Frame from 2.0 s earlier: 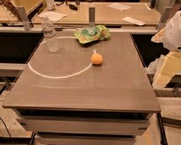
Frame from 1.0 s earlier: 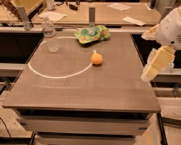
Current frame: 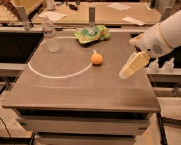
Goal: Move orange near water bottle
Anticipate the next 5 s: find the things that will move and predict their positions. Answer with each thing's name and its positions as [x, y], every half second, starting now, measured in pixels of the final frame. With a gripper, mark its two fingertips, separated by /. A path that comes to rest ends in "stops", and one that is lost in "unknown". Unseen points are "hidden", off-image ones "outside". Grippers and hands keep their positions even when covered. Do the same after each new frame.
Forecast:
robot gripper: [121, 76]/[130, 41] [123, 73]/[132, 40] [124, 73]/[134, 39] [119, 72]/[128, 40] [116, 71]/[120, 40] [112, 73]/[113, 44] [108, 74]/[108, 46] [103, 71]/[103, 46] [96, 69]/[98, 45] [95, 70]/[97, 48] [95, 70]/[96, 51]

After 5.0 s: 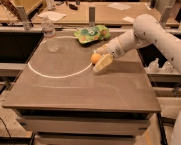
orange: [97, 59] [97, 59] [97, 59] [95, 57] [92, 53] [81, 43] [80, 42] [72, 37] [63, 32] [61, 33] [64, 34]
robot gripper: [95, 70]/[96, 51] [94, 67]/[96, 53] [94, 65]/[96, 55] [92, 64]/[94, 53] [88, 60]/[91, 49] [76, 50]/[80, 39] [75, 49]/[79, 39] [67, 43]/[71, 33] [58, 38]/[63, 29] [56, 38]/[61, 29] [59, 40]/[64, 31]

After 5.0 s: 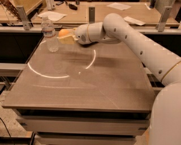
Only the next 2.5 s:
orange: [64, 34] [64, 38] [57, 39] [56, 41] [58, 44] [57, 43]
clear plastic water bottle: [50, 35] [50, 35] [48, 35] [38, 37] [21, 45] [6, 94]
robot gripper: [59, 40]/[64, 31] [59, 43]/[63, 34] [53, 44]/[57, 35] [53, 47]/[56, 37] [55, 49]/[58, 40] [54, 48]/[57, 39]

